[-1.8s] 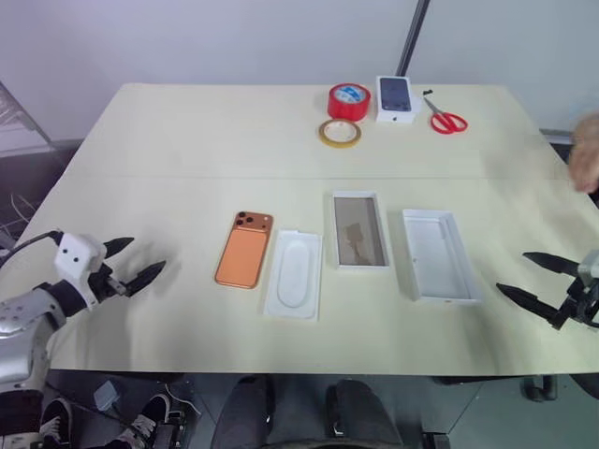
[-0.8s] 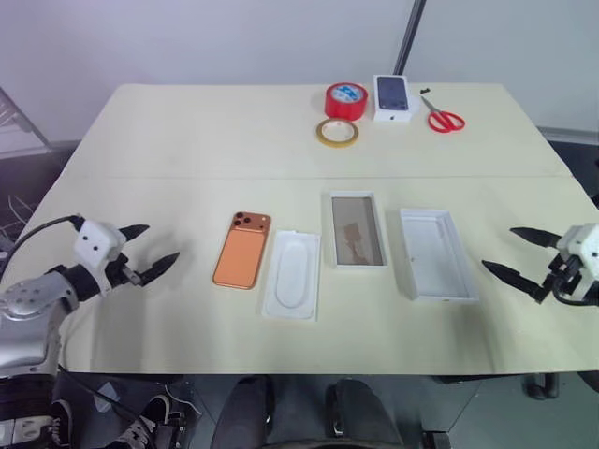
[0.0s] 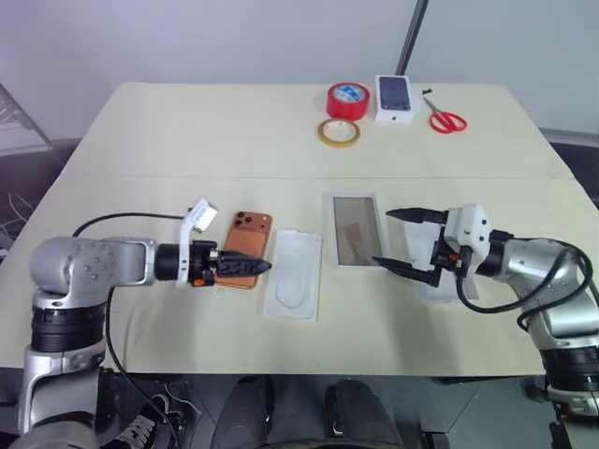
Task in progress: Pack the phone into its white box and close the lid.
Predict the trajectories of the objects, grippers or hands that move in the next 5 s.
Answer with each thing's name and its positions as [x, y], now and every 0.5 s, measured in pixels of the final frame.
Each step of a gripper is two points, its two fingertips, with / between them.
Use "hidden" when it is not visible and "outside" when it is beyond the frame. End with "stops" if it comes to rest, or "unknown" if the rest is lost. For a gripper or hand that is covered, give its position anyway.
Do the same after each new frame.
white moulded insert tray: [294, 274] [294, 274] [294, 274] [293, 259] [289, 240] [291, 215] [305, 214] [325, 233] stops
white box base with brown interior: [359, 231] [359, 231] [359, 231] [359, 231] [359, 231] [341, 230] [328, 232] [325, 236] stops
left gripper: [268, 267]/[272, 266] [275, 280]/[281, 277] [281, 283]/[286, 280] [277, 268]/[281, 266] [272, 251]/[275, 249] [274, 227]/[277, 225] [288, 224]/[291, 222] [307, 237]/[311, 235] [284, 229]/[293, 232] [253, 219]/[268, 228] [222, 209]/[243, 224]
right gripper: [385, 213]/[372, 257] [388, 217]/[374, 260] [389, 216]/[374, 258] [377, 223]/[364, 266] [358, 247]/[352, 270] [327, 262]/[326, 269] [334, 253]/[330, 269] [368, 237]/[361, 270] [351, 237]/[347, 262] [334, 239]/[332, 253] [317, 241]/[317, 244]

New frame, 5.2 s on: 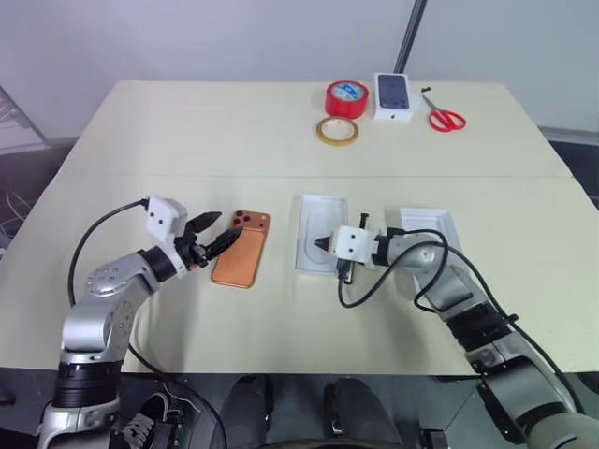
orange phone: [243, 249] [240, 248] [240, 248] [242, 248] [242, 245] [242, 241] [241, 240] [238, 232] [246, 228] [250, 216] [270, 212]
white moulded insert tray: [322, 233] [322, 233] [322, 233] [322, 233] [322, 233] [322, 233] [322, 233] [322, 233] [320, 233] [313, 231] [291, 235]
white box base with brown interior: [322, 235] [322, 235] [322, 235] [322, 235] [322, 235] [322, 235] [322, 235] [322, 235] [320, 234] [313, 232] [291, 238]
left gripper: [223, 212]/[243, 226] [186, 221]/[206, 226] [217, 252]/[223, 251] [233, 251]/[240, 248] [248, 249]/[258, 246] [243, 247]/[250, 243] [239, 244]/[245, 241] [237, 237]/[241, 233] [245, 233]/[249, 230] [248, 222]/[252, 218] [268, 218]/[272, 215]
right gripper: [314, 241]/[314, 244] [286, 199]/[285, 202] [269, 239]/[269, 243] [266, 240]/[266, 244] [264, 240]/[264, 243] [264, 239]/[264, 243] [270, 238]/[270, 246] [295, 242]/[291, 269] [318, 257]/[314, 283] [310, 267]/[308, 275] [296, 259]/[292, 291]

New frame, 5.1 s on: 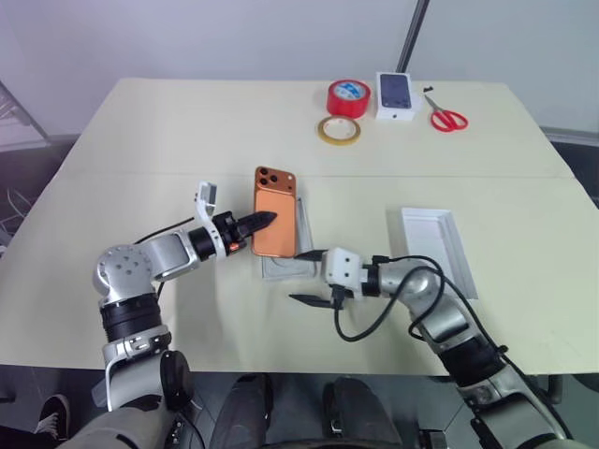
orange phone: [274, 211] [278, 222] [283, 235] [285, 238] [297, 238] [358, 242] [372, 247] stops
white moulded insert tray: [286, 237] [286, 237] [286, 237] [286, 237] [298, 238] [359, 242] [372, 248] stops
white box base with brown interior: [286, 239] [286, 239] [286, 239] [286, 239] [298, 240] [359, 243] [372, 249] stops
white box lid with orange phone picture: [436, 254] [436, 254] [436, 254] [436, 254] [440, 256] [462, 263] [465, 263] [467, 261] [471, 261] [470, 261] [465, 260]
left gripper: [272, 218]/[277, 214] [273, 221]/[280, 216] [271, 225]/[280, 219] [251, 228]/[257, 225] [260, 238]/[263, 237] [330, 235]/[332, 236] [342, 240]/[344, 242] [310, 229]/[322, 244] [274, 222]/[291, 256] [261, 234]/[269, 280] [264, 238]/[270, 286]
right gripper: [293, 257]/[288, 296] [324, 237]/[315, 273] [335, 225]/[324, 259] [327, 226]/[318, 253] [330, 233]/[330, 236] [384, 241]/[384, 244] [397, 244]/[397, 248] [409, 237]/[399, 256] [435, 239]/[409, 267] [450, 257]/[418, 272] [446, 263]/[423, 270]

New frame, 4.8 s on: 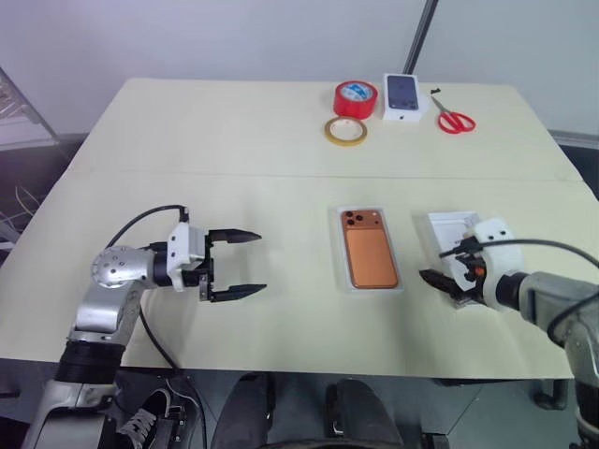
white box base with brown interior: [370, 252] [370, 252] [364, 249] [363, 249] [363, 249] [363, 249] [369, 251] [369, 251] [373, 252] [385, 251] [390, 251]
white box lid with orange phone picture: [468, 260] [459, 259] [438, 228] [359, 207] [335, 221] [334, 238] [371, 245] [369, 245] [373, 247] [385, 245] [390, 246]
left gripper: [262, 237]/[268, 285] [267, 241]/[275, 288] [269, 238]/[279, 283] [270, 229]/[284, 270] [293, 237]/[302, 258] [324, 244]/[327, 245] [365, 236]/[367, 238] [314, 245]/[315, 247] [337, 248]/[339, 250] [352, 248]/[354, 250] [358, 248]/[360, 250]
right gripper: [449, 262]/[418, 271] [441, 264]/[430, 267] [422, 233]/[417, 232] [354, 213]/[350, 209] [333, 221]/[328, 216] [332, 229]/[328, 224] [403, 217]/[400, 212] [403, 219]/[401, 219] [399, 227]/[397, 227] [409, 227]/[406, 227] [415, 230]/[412, 230]

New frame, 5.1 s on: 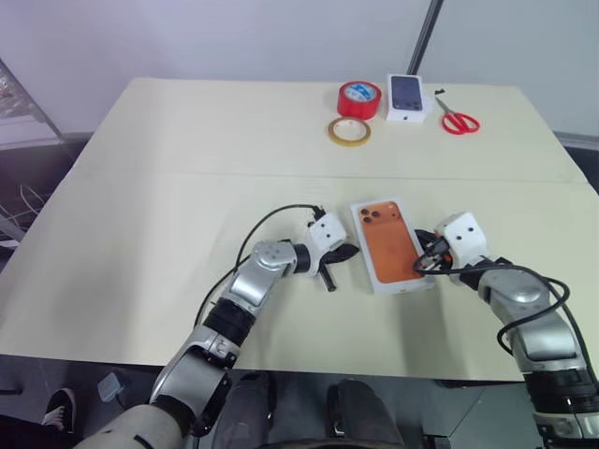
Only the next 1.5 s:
left gripper: [358, 248]/[360, 250] [358, 229]/[360, 231] [357, 205]/[358, 208] [354, 218]/[362, 229]
right gripper: [416, 231]/[413, 231] [421, 214]/[418, 214] [430, 192]/[426, 194] [400, 225]/[390, 231]

